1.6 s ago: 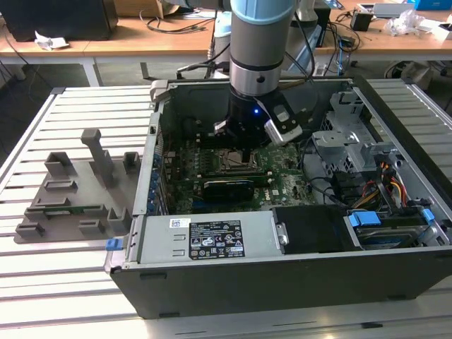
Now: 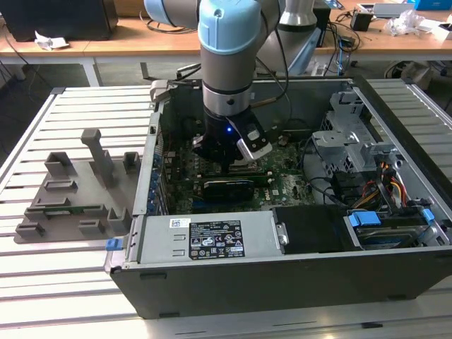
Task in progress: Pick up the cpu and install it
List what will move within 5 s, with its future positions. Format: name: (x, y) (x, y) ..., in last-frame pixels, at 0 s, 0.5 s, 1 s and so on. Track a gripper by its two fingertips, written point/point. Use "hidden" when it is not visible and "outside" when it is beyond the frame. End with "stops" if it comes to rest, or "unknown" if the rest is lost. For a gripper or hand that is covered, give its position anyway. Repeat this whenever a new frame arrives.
gripper: (225, 173)/(225, 173) (217, 174)/(217, 174) (217, 173)/(217, 173) (217, 175)/(216, 175) (216, 173)/(216, 173) (217, 172)/(216, 172) (222, 169)/(222, 169) (234, 165)/(234, 165) (242, 161)/(242, 161) (242, 162)/(242, 162) (243, 153)/(243, 153)

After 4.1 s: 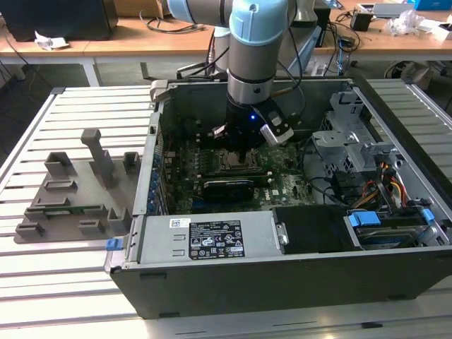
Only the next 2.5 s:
gripper: (242, 162)/(242, 162) (243, 161)/(242, 161) (243, 151)/(243, 151) (244, 139)/(244, 139) stops

